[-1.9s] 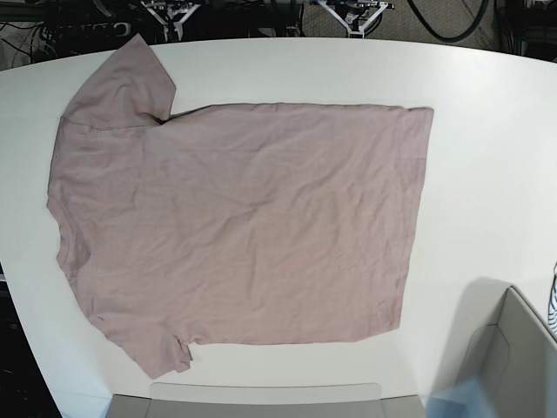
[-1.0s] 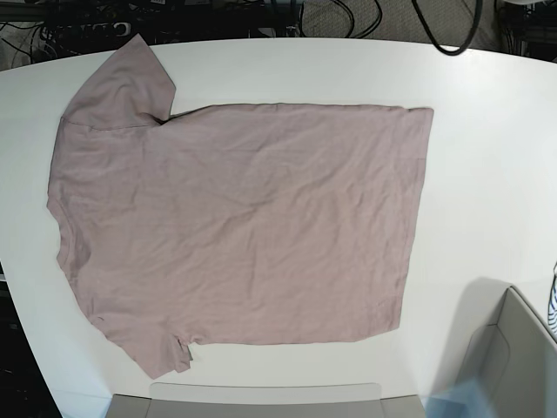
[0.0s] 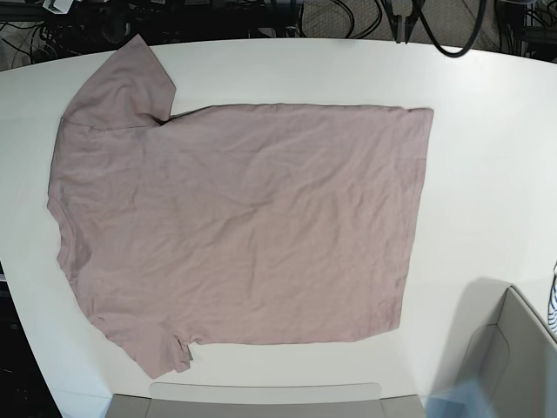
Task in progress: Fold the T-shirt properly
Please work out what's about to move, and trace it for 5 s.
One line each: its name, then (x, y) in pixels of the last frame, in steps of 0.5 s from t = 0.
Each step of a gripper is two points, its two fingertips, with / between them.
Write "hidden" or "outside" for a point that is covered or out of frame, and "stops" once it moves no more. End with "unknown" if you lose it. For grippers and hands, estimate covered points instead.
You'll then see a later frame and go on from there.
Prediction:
dusty pink T-shirt: (228, 217) (228, 217) (228, 217) (229, 217) (229, 218) (229, 218) (229, 217) (229, 214) (244, 191) (252, 180) (252, 199)
robot's left gripper: (400, 27)/(394, 26) (400, 38)/(394, 37) (403, 44)/(396, 43) (405, 55)/(398, 54) (412, 82)/(402, 86) (424, 96)/(417, 102) (420, 113)/(413, 119) (411, 110)/(410, 111) (433, 73)/(432, 73) (436, 90)/(435, 91) (435, 128)/(434, 129)
robot's right gripper: (111, 43)/(97, 42) (94, 80)/(83, 74) (95, 89)/(86, 82) (140, 93)/(132, 86) (139, 92)/(130, 86) (138, 92)/(129, 85) (134, 91)/(128, 86) (122, 81)/(122, 80) (102, 74)/(101, 74) (90, 90)/(89, 90) (90, 133)/(89, 133)

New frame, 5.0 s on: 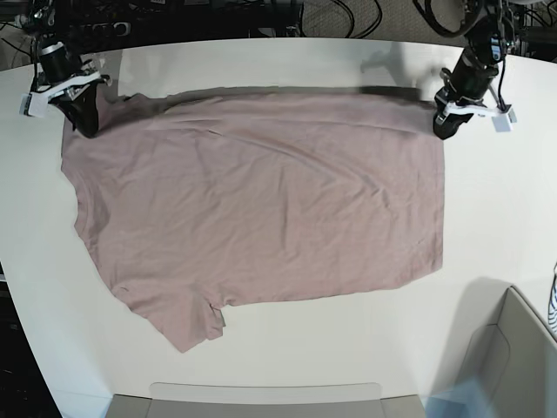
dusty pink T-shirt: (252, 199) (253, 213) (254, 217) (255, 221) (255, 222) (255, 222) (255, 223) (256, 212) (257, 184) (246, 165) (238, 160)
robot's left gripper: (435, 128)/(434, 129) (438, 157)/(437, 158) (440, 183)/(440, 183) (444, 202)/(443, 203) (446, 200)/(439, 209) (410, 183)/(409, 183) (399, 151)/(399, 151) (408, 128)/(408, 128) (430, 93)/(430, 93) (436, 62)/(435, 62) (417, 54)/(417, 54)
robot's right gripper: (90, 133)/(89, 133) (89, 178)/(88, 178) (109, 213)/(108, 213) (124, 234)/(123, 234) (133, 243)/(115, 247) (103, 205)/(92, 206) (92, 184)/(89, 184) (98, 162)/(95, 163) (85, 132)/(82, 132) (62, 109)/(59, 109) (46, 149)/(43, 149)

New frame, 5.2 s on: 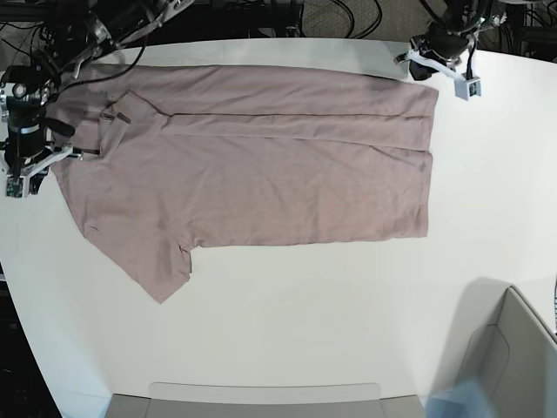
robot's left gripper: (408, 75)/(408, 75) (384, 145)/(384, 145) (383, 146)/(383, 147) (387, 151)/(386, 151) (387, 148)/(386, 148) (386, 147)/(386, 147) (386, 150)/(386, 151) (415, 213)/(404, 216) (427, 232)/(415, 231) (423, 222)/(412, 220) (412, 224)/(401, 220)
robot's right gripper: (31, 194)/(28, 193) (110, 240)/(107, 240) (138, 222)/(135, 223) (121, 199)/(118, 201) (129, 253)/(107, 260) (145, 249)/(126, 253) (159, 249)/(140, 252) (154, 247)/(135, 250) (148, 246)/(130, 249) stops

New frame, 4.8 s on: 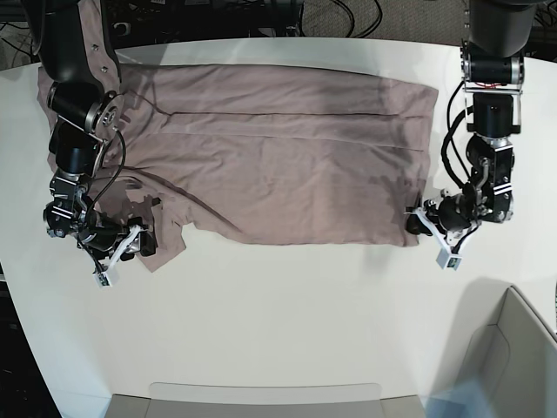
dusty pink T-shirt: (230, 153) (230, 153) (231, 154) (253, 168) (250, 166) (250, 157) (252, 147) (254, 136) (255, 129) stops
robot's left gripper: (417, 222)/(406, 219) (406, 224)/(396, 220) (399, 228)/(398, 228) (429, 243)/(428, 243) (433, 224)/(432, 224) (447, 211)/(446, 210) (449, 177)/(448, 176) (444, 146)/(443, 146) (444, 140)/(443, 139) (444, 134)/(442, 134) (477, 138)/(459, 131)
robot's right gripper: (148, 246)/(130, 249) (149, 246)/(130, 249) (153, 249)/(152, 250) (142, 286)/(141, 286) (123, 293)/(123, 294) (104, 270)/(104, 270) (93, 218)/(92, 219) (75, 158)/(75, 158) (93, 120)/(92, 120) (101, 110)/(101, 111) (111, 108)/(90, 115)

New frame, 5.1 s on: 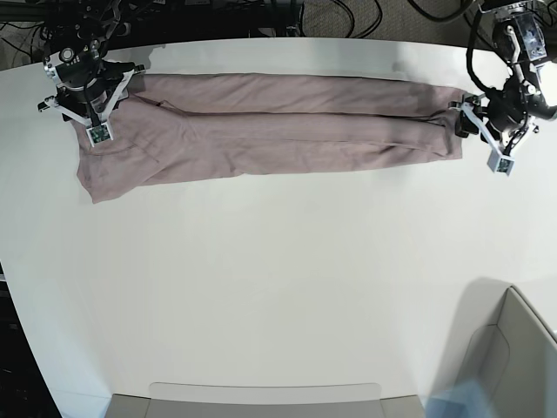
dusty pink T-shirt: (255, 128) (255, 128) (255, 128) (255, 128) (255, 128) (254, 129) (254, 129) (252, 130) (288, 130) (272, 129) (258, 128)
robot's left gripper: (478, 135)/(456, 126) (484, 127)/(463, 121) (486, 119)/(466, 115) (489, 132)/(467, 128) (471, 125)/(449, 120) (460, 117)/(440, 113) (436, 119)/(427, 116) (437, 123)/(434, 122) (490, 140)/(487, 139) (431, 137)/(427, 135) (336, 129)/(333, 127)
robot's right gripper: (111, 108)/(90, 115) (114, 109)/(93, 116) (119, 111)/(98, 119) (119, 112)/(98, 119) (119, 114)/(98, 121) (118, 114)/(97, 121) (114, 112)/(94, 120) (113, 116)/(92, 123) (114, 120)/(94, 127) stops

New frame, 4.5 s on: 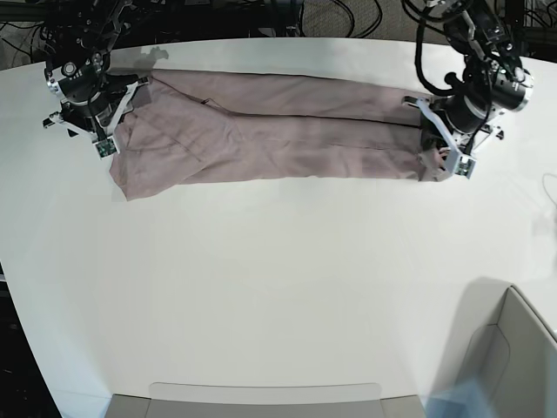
dusty pink T-shirt: (272, 129) (258, 128) (245, 128) (243, 128) stops
robot's left gripper: (431, 137)/(427, 135) (336, 129)/(333, 127) (304, 122)/(301, 120) (304, 126)/(301, 124) (310, 131)/(296, 126) (314, 139)/(302, 130) (354, 126)/(354, 126) (351, 120)/(350, 120) (348, 116)/(347, 116) stops
robot's right gripper: (116, 122)/(95, 129) (116, 121)/(95, 129) (121, 121)/(100, 128) (120, 121)/(100, 128) (123, 120)/(102, 127) (123, 120)/(102, 127) (101, 152)/(78, 155) (85, 120)/(64, 118) (111, 141)/(89, 141) (125, 143)/(105, 142) (148, 153)/(129, 152)

